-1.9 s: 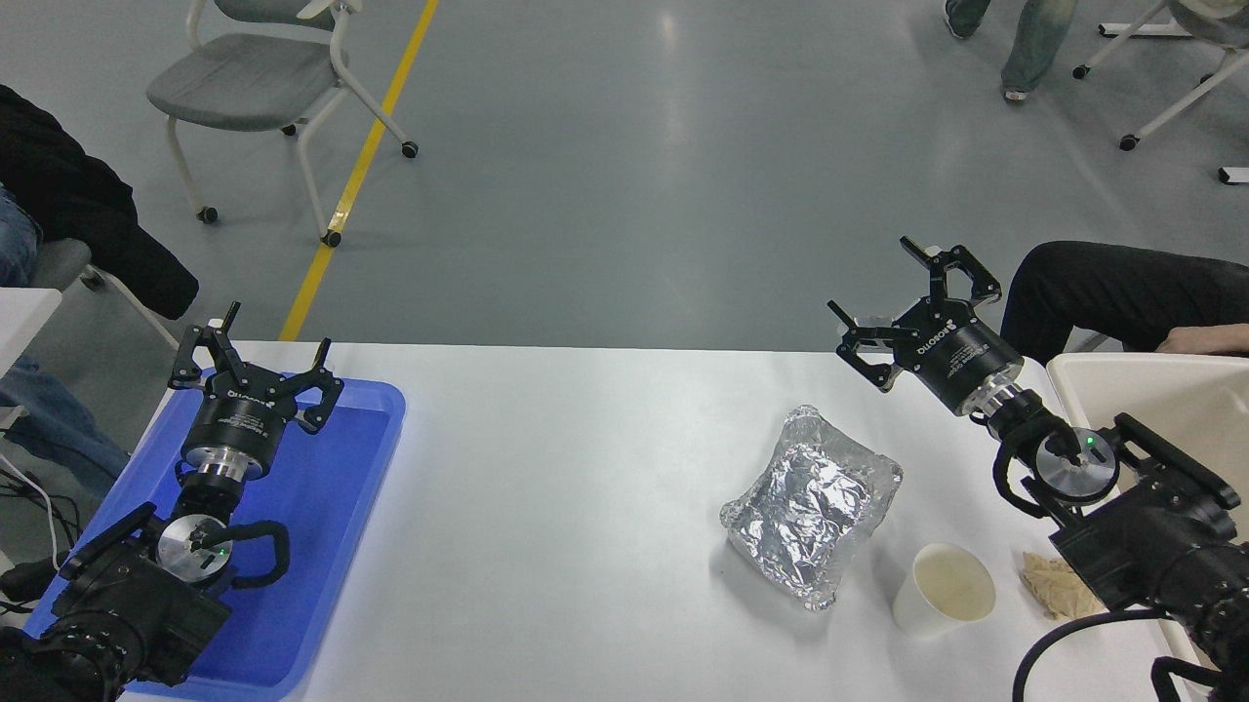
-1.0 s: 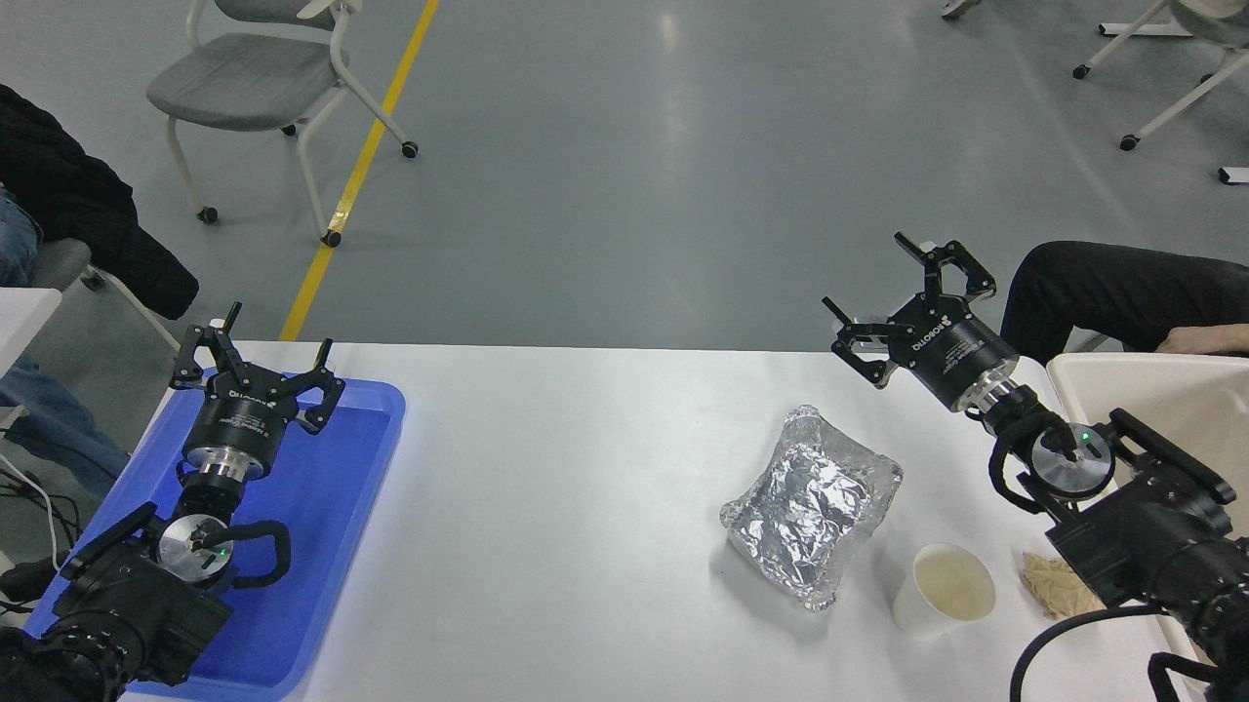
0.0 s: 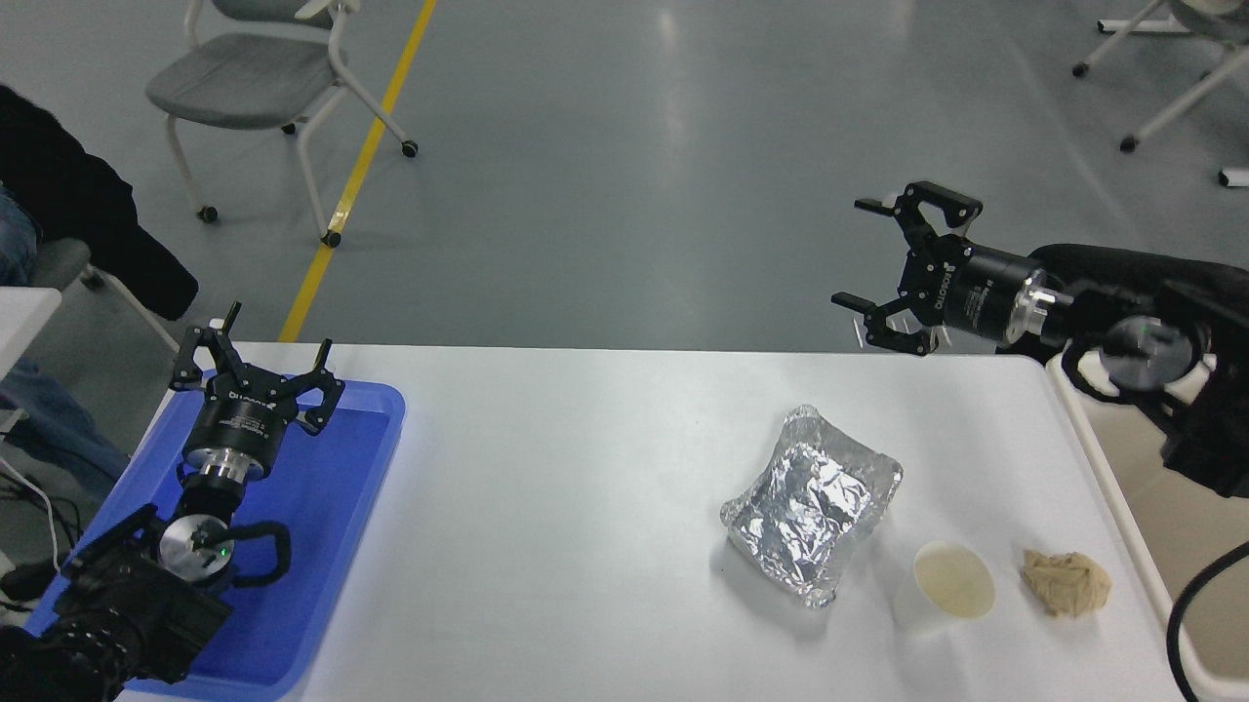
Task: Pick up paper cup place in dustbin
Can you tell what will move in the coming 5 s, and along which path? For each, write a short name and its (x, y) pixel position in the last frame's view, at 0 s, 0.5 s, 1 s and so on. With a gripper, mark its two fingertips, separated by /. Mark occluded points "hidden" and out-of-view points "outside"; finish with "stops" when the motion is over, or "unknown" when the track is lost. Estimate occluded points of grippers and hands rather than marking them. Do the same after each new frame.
robot's right gripper: (844, 218)/(839, 303) (825, 270)/(885, 322) (839, 315)/(925, 322) (879, 385)/(979, 375) (949, 444)/(1064, 437) (982, 454)/(1103, 451) (1021, 480)/(1136, 479) (987, 525)/(1086, 526) (957, 561)/(1048, 564) (949, 574)/(1027, 578) (974, 598)/(997, 599)

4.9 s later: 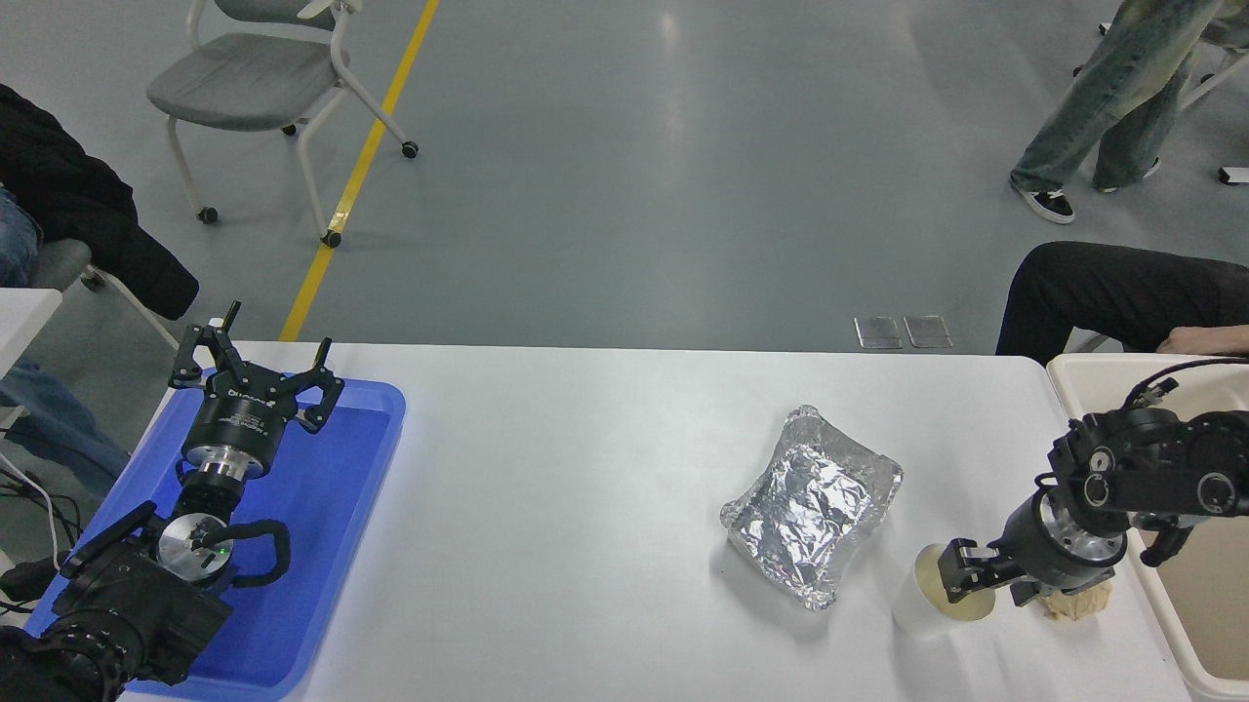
white paper cup: (944, 591) (950, 585) (969, 536) (1000, 447) (1029, 393) (1129, 376) hidden hidden (1235, 459) (1205, 488) (1169, 513)
robot's right gripper: (969, 594)/(1002, 596) (984, 596)/(984, 596) (993, 563)/(993, 563) (1040, 454)/(1040, 454) (1066, 395)/(1066, 395) (1170, 379)/(1170, 379) outside outside outside outside (1198, 478)/outside

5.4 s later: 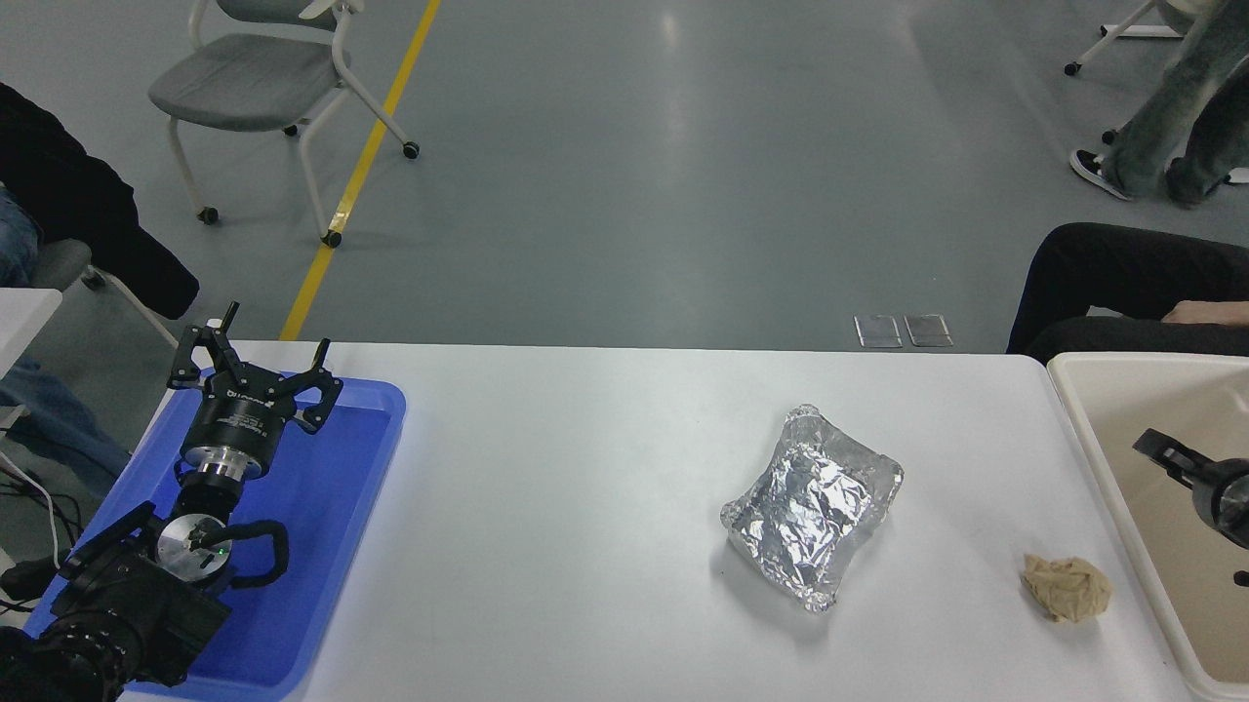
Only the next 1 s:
robot's right gripper: (1162, 453)/(1241, 505) (1106, 406)/(1198, 428) (1039, 431)/(1135, 431)

